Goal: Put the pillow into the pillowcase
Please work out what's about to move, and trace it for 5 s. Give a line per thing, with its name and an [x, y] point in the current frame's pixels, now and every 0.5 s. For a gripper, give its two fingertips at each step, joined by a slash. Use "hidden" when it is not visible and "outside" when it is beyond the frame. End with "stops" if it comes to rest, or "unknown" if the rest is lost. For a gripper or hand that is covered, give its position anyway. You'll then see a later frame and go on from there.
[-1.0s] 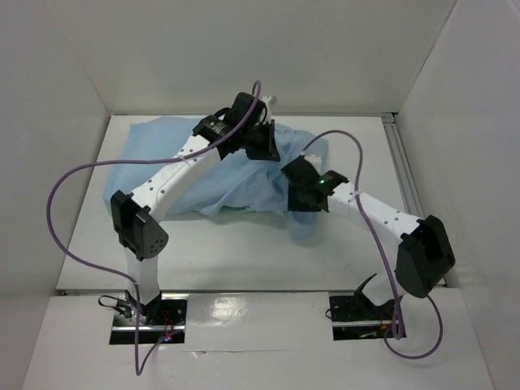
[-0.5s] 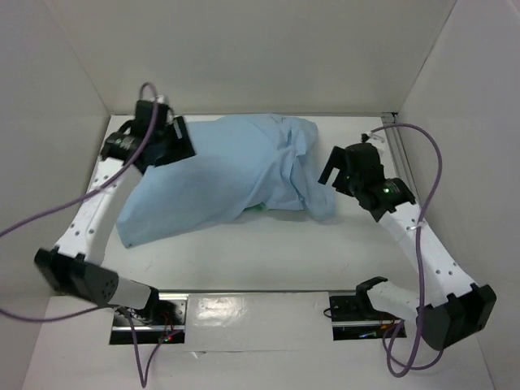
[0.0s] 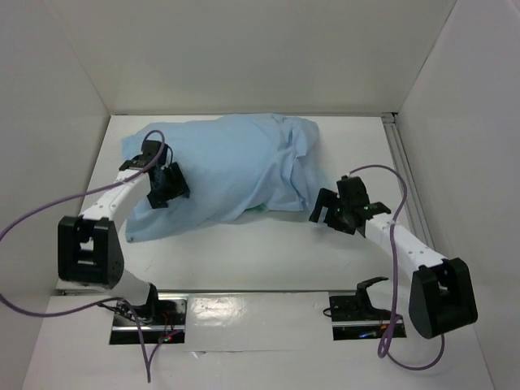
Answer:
pillow in blue and green pillowcase: [223, 171] [253, 147] [253, 146] [253, 146] [253, 146] [253, 146] [253, 146] [252, 151] [250, 162] [247, 174] [243, 186]
robot's left gripper: [168, 205]/[188, 195] [187, 163]/[208, 157] [142, 210]/[160, 193] [154, 197]/[171, 184] [167, 182]/[169, 180] [164, 171]/[164, 171] [155, 158]/[155, 158] [147, 149]/[147, 149] [131, 143]/[131, 143] [92, 98]/[92, 98] [93, 111]/[93, 111]
robot's right gripper: [311, 219]/[335, 227] [315, 214]/[340, 223] [321, 198]/[345, 207] [318, 196]/[342, 205] [324, 195]/[348, 205] [334, 202]/[358, 213] [327, 197]/[351, 205] [340, 193]/[340, 193] [375, 177]/[375, 177] [408, 115]/[408, 115] [383, 130]/[383, 130]

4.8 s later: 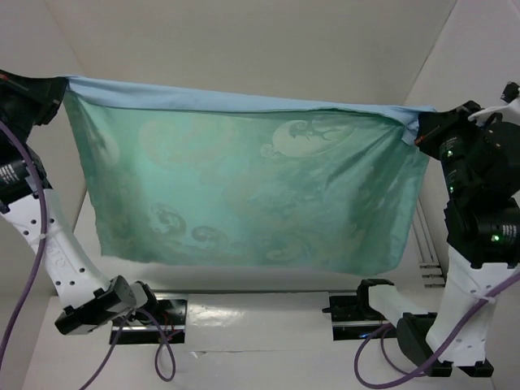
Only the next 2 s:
pillow in blue and green pillowcase: [245, 180] [240, 196] [243, 192] [249, 184] [254, 176]
robot's left gripper: [63, 79]/[63, 79] [123, 138]/[132, 127] [151, 186]/[160, 181] [183, 199]/[188, 196] [192, 170]/[198, 167]
robot's right gripper: [424, 112]/[424, 112] [348, 154]/[368, 164] [290, 189]/[310, 189] [281, 209]/[304, 210] [297, 170]/[323, 170]

